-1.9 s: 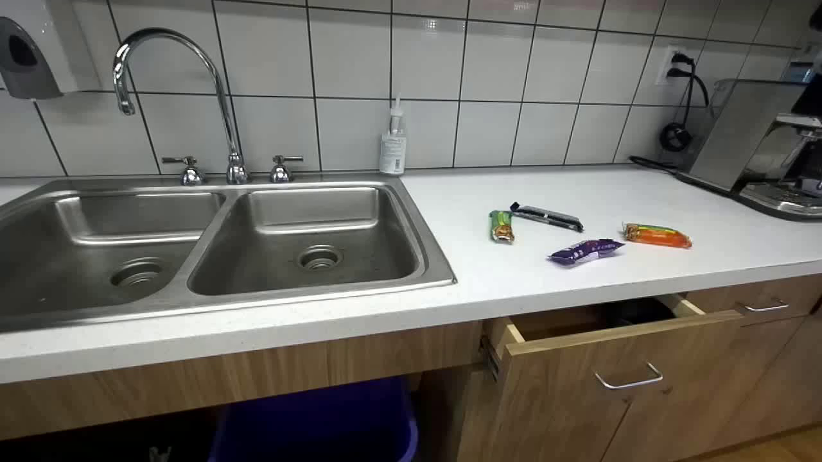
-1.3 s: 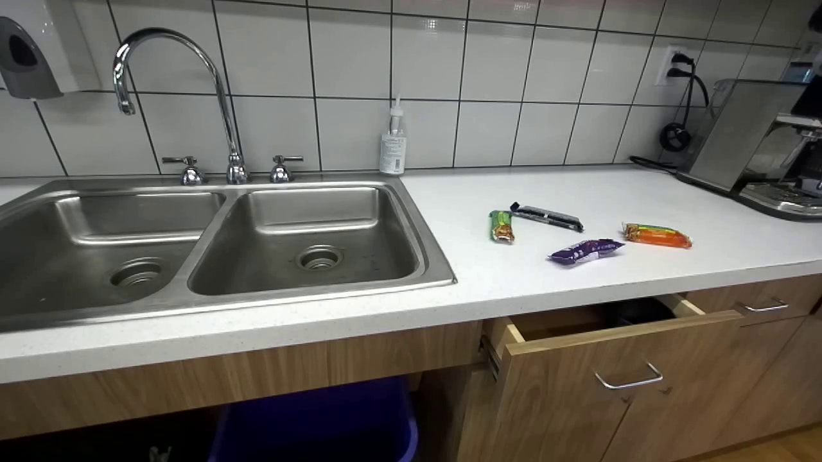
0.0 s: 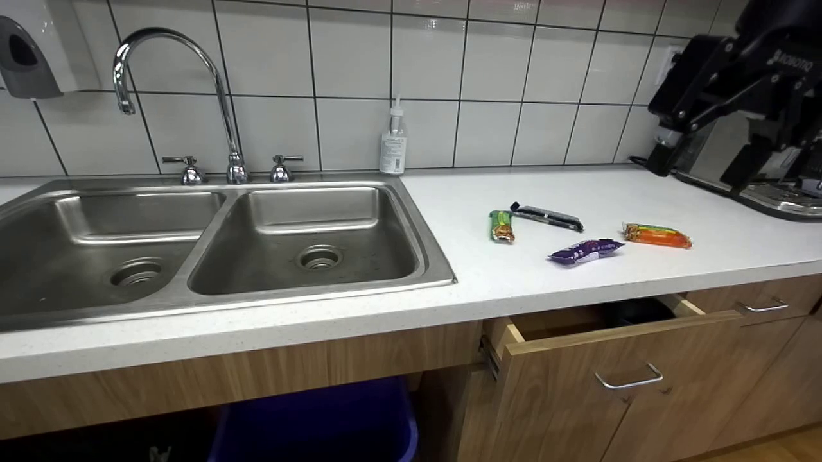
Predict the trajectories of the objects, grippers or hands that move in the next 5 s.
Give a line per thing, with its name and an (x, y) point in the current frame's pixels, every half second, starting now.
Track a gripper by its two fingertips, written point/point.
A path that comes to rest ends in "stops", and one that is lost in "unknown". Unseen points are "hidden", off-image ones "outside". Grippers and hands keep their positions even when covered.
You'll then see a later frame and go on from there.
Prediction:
gripper: (725, 182)/(658, 173) (709, 206)/(643, 198) (695, 230)/(631, 223) (686, 255)/(624, 248) (697, 267)/(634, 259) (697, 266)/(634, 259) (698, 267)/(635, 262) (702, 271)/(645, 271) (683, 277)/(632, 280) (660, 281)/(612, 286) (651, 292)/(604, 298)

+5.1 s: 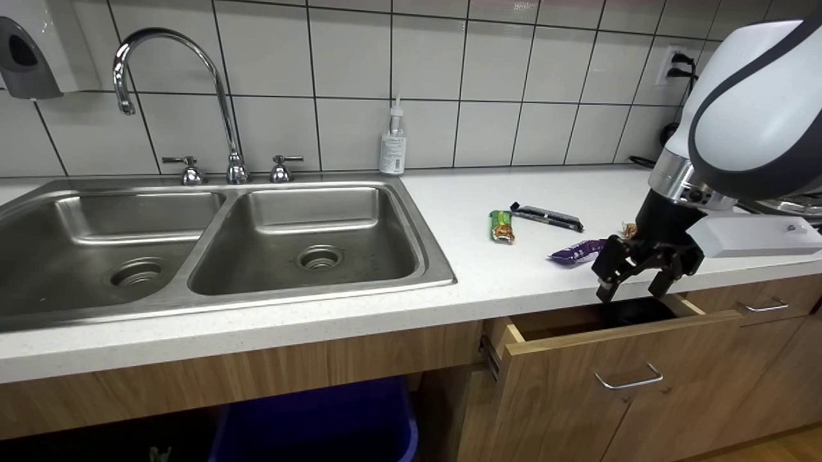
wooden drawer with metal handle: (606, 357) (606, 357) (606, 357) (606, 357) (606, 357) (606, 357) (609, 360) (614, 364) (620, 369) (629, 376) (638, 383)
black bowl: (637, 316) (637, 316) (637, 316) (637, 316) (637, 316) (637, 316) (642, 320) (649, 325) (657, 332) (670, 343) (684, 353)
gripper: (651, 293)/(604, 300) (649, 302)/(606, 314) (636, 305)/(595, 318) (620, 308)/(581, 320) (615, 314)/(576, 326) (616, 319)/(577, 331) (620, 324)/(579, 335) (625, 336)/(582, 346) (630, 346)/(586, 356) (638, 361)/(593, 371) (652, 386)/(605, 397)

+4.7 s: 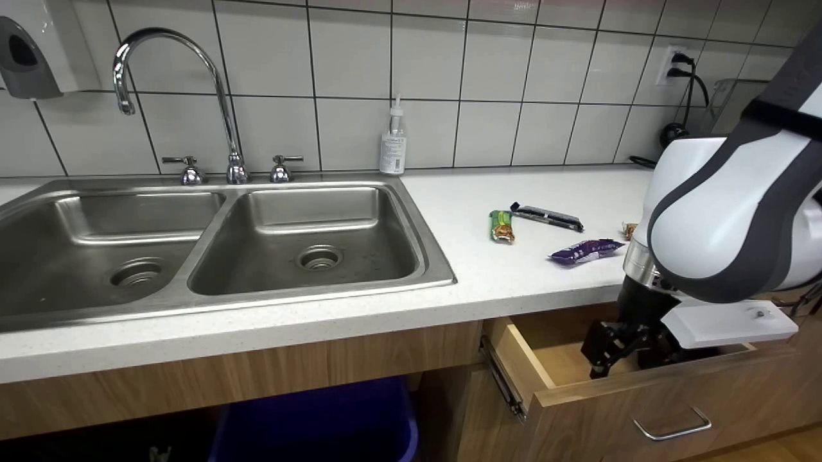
black bowl: (677, 348) (690, 357) stops
gripper: (645, 372)/(598, 382) (657, 393)/(608, 404) (647, 389)/(596, 395) (635, 358)/(582, 357) (643, 329)/(589, 326) (657, 298)/(602, 292) (651, 263)/(597, 254) (634, 240)/(581, 227) (614, 238)/(564, 222) (604, 244)/(555, 227) (612, 249)/(562, 232)

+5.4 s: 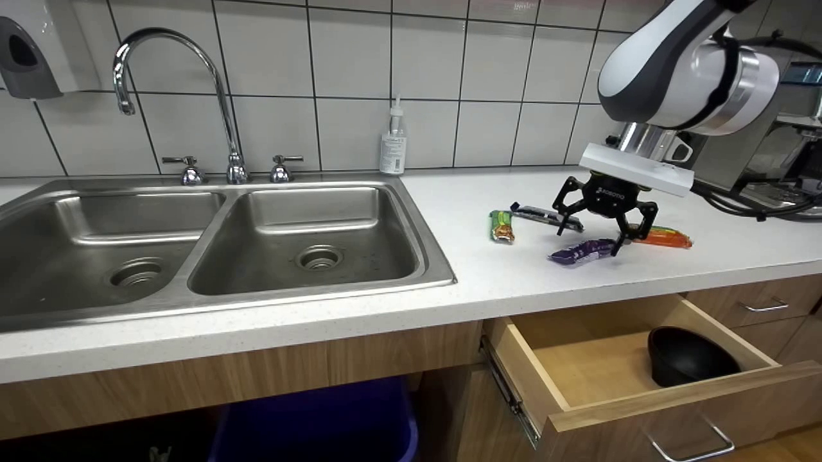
purple snack bar: (584, 252) (584, 251) (574, 249) (575, 251) (577, 253) (579, 257) (594, 281) (613, 303) (626, 318) (635, 328) (621, 355)
gripper: (611, 253)/(561, 236) (600, 255)/(554, 239) (582, 252)/(564, 245) (576, 248)/(568, 245) (576, 246)/(568, 243) (583, 260)/(574, 256) (596, 283)/(586, 279) (616, 306)/(605, 301) (631, 323)/(620, 317) (641, 331)/(629, 326) (647, 342)/(632, 334)

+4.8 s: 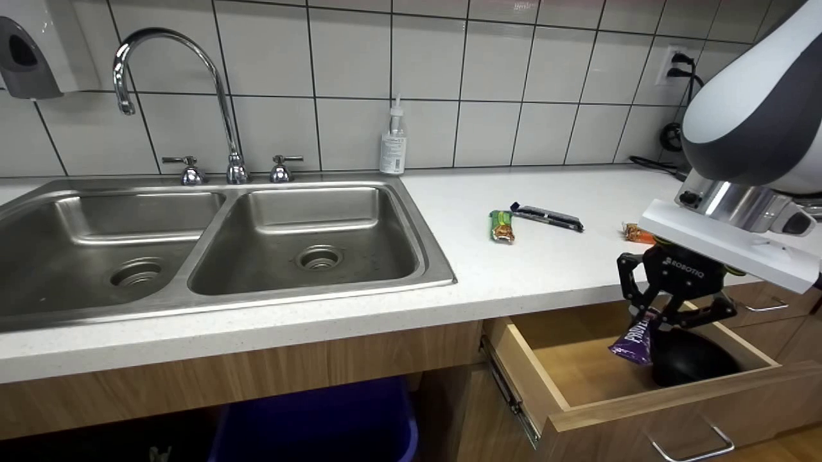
purple snack bar: (640, 335) (597, 381) stops
gripper: (644, 337)/(633, 331) (660, 347)/(621, 327) (677, 340)/(609, 305) (675, 320)/(608, 285) (672, 304)/(605, 269) (659, 271)/(596, 240) (659, 237)/(602, 209) (669, 224)/(616, 197) (680, 224)/(630, 198) (687, 230)/(639, 205) (683, 234)/(639, 209)

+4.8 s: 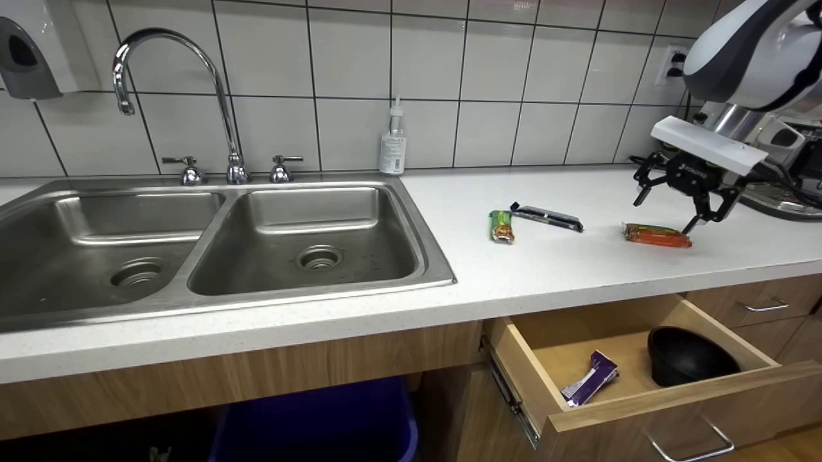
orange snack bar: (656, 235) (656, 235) (656, 235) (656, 235) (656, 235) (653, 234) (649, 234) (644, 227) (639, 220) (630, 231) (623, 240)
gripper: (685, 232)/(639, 207) (682, 239)/(639, 214) (680, 244)/(639, 219) (675, 244)/(636, 219) (671, 243)/(633, 219) (661, 242)/(635, 226) (656, 241)/(639, 230) (652, 236)/(635, 225) (646, 227)/(628, 216) (637, 234)/(619, 222) (631, 257)/(609, 243)

